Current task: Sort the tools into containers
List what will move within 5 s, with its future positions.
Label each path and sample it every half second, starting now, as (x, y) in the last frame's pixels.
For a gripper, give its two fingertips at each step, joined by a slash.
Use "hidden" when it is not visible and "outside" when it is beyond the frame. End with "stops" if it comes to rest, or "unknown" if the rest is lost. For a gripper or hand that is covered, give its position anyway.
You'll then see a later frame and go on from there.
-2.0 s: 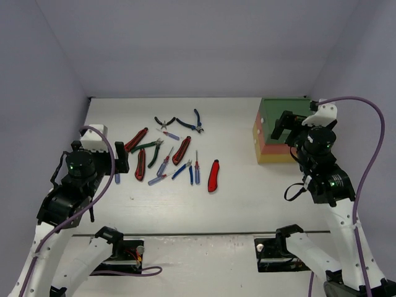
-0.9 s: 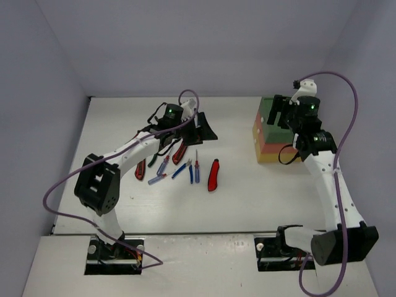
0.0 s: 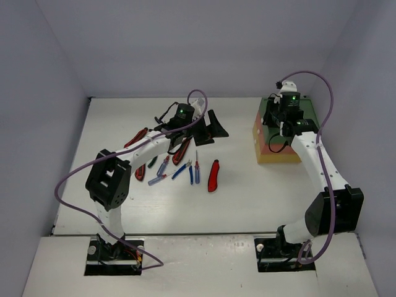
green-topped drawer cabinet: (285, 129) (285, 129) (281, 129) (279, 130) (278, 131) (278, 131) (278, 131) (278, 131) (278, 133) stops
yellow drawer: (276, 145) (275, 145) (272, 146) (269, 147) (269, 147) (269, 147) (269, 147) (269, 147) (267, 147) (258, 146) (249, 147)
robot's left gripper: (215, 141)/(229, 135) (217, 148)/(230, 141) (233, 144)/(242, 139) (239, 151)/(246, 146) (243, 147)/(248, 144) (245, 147)/(248, 145) (246, 147)/(248, 145) (247, 146)/(249, 143) (247, 146)/(248, 144) (238, 146)/(240, 144) (224, 146)/(226, 145)
robot's right gripper: (264, 117)/(270, 118) (264, 117)/(267, 117) (260, 117)/(262, 118) (256, 118)/(258, 119) (255, 119)/(257, 120) (254, 120)/(256, 120) (254, 120)/(256, 121) (254, 120)/(256, 121) (255, 121)/(257, 121) (256, 122)/(258, 122) (260, 122)/(262, 122)

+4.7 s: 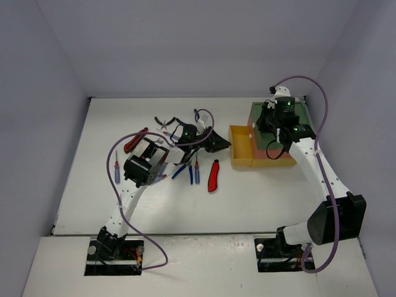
robot's left gripper: (230, 146)/(231, 144) (221, 148)/(222, 147) (216, 151)/(218, 149) (200, 132)/(211, 128) (139, 136)/(157, 134) (119, 159)/(139, 158) (116, 163)/(136, 162) (115, 168)/(135, 166) (115, 170)/(135, 168) (117, 170)/(136, 169) (116, 167)/(136, 165)
robot's right gripper: (258, 122)/(260, 122) (261, 122)/(263, 123) (261, 122)/(263, 123) (265, 119)/(271, 120) (245, 106)/(255, 105) (202, 120)/(208, 118) (182, 128)/(194, 122) (182, 135)/(191, 128) (182, 124)/(191, 117) (185, 129)/(188, 126) (189, 126)/(191, 124)

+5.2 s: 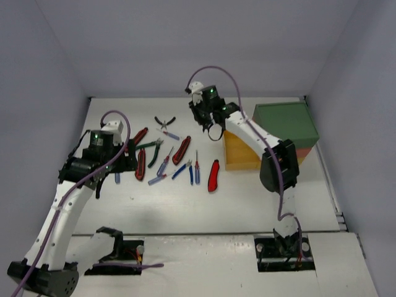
dark blue cutting pliers: (204, 121) (229, 142) (233, 146) (236, 152) stops
small black pliers: (165, 123) (165, 123) (165, 123) (165, 123) (165, 123) (165, 123) (165, 123) (165, 123) (168, 119) (183, 119) (192, 127)
robot's left gripper: (116, 164)/(136, 163) (119, 163)/(139, 161) (122, 162)/(141, 161) (124, 160)/(143, 159) (129, 147)/(147, 145) (145, 124)/(160, 119) (150, 125)/(161, 120) (155, 121)/(159, 119) (157, 121)/(158, 120) (177, 113)/(178, 111) (182, 121)/(184, 120)
robot's right gripper: (196, 119)/(198, 117) (220, 140)/(222, 139) (225, 145)/(227, 144) (228, 144)/(234, 142) (227, 135)/(236, 133) (226, 124)/(239, 122) (225, 134)/(240, 132) (225, 139)/(239, 136) (218, 138)/(233, 135) (201, 129)/(215, 128) (197, 126)/(209, 126)

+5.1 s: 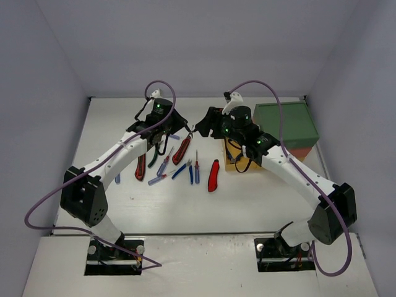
small black pliers: (192, 129) (194, 129) (195, 130) (208, 132) hidden hidden hidden hidden hidden (231, 153) (231, 153)
robot's left gripper: (183, 122)/(185, 121) (186, 121)/(188, 120) (188, 123)/(189, 122) (179, 130)/(192, 122) (147, 140)/(165, 135) (136, 147)/(155, 143) (133, 152)/(153, 149) (134, 152)/(153, 150) (133, 155)/(153, 154) stops
robot's right gripper: (196, 126)/(209, 125) (196, 127)/(206, 127) (199, 126)/(203, 126) (204, 129)/(207, 129) (230, 136)/(234, 135) (239, 144)/(242, 143) (227, 148)/(239, 144) (204, 143)/(215, 141) (182, 173)/(190, 170) (182, 174)/(190, 172) (185, 172)/(193, 170)

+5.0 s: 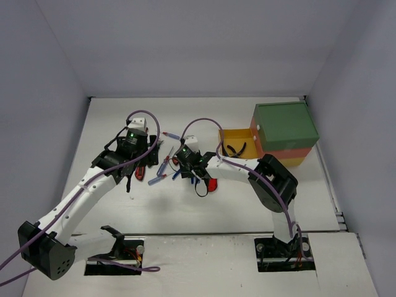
bright blue pliers: (185, 171) (185, 171) (185, 161) (214, 145) (231, 147) (234, 150) (234, 150) (234, 150) (234, 150) (234, 150) hidden
green pliers: (150, 150) (150, 150) (150, 150) (150, 150) (150, 150) (150, 150) (150, 150) (155, 146) (162, 140) (169, 134) (176, 139)
robot's left gripper: (133, 156)/(152, 155) (133, 156)/(153, 155) (133, 154)/(153, 154) (135, 155)/(154, 155) (137, 156)/(157, 156) (141, 154)/(159, 155) (149, 153)/(159, 155) (153, 156)/(156, 156) (155, 148)/(158, 149) (174, 140)/(176, 140) (177, 145)/(180, 146)
robot's right gripper: (185, 172)/(194, 170) (190, 174)/(194, 173) (191, 167)/(193, 166) (225, 141)/(228, 140) (241, 146)/(244, 146) (233, 143)/(244, 142) (222, 142)/(235, 139) (224, 147)/(236, 144) (222, 147)/(234, 145) (199, 133)/(211, 132) (187, 131)/(199, 131)

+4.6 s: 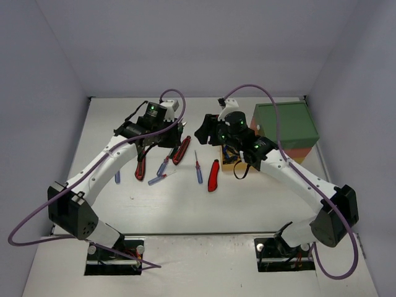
green pliers: (173, 138) (176, 140) (180, 141) (192, 142) (215, 140) hidden (237, 143) (238, 146) (240, 148) stops
robot's left gripper: (176, 142)/(178, 143) (178, 146)/(180, 146) (183, 148)/(185, 149) (182, 148)/(185, 149) (162, 143)/(180, 147) (151, 145)/(170, 147) (147, 148)/(166, 150) (145, 148)/(165, 150) (145, 150)/(164, 152) (151, 153)/(169, 155) (159, 149)/(177, 152)
robot's right gripper: (196, 133)/(208, 132) (187, 131)/(198, 131) (182, 133)/(192, 133) (183, 131)/(187, 131) (213, 132)/(217, 130) (234, 137)/(238, 135) (236, 135)/(239, 133) (236, 138)/(239, 136) (233, 142)/(243, 135) (218, 128)/(237, 122) (250, 109)/(272, 110)

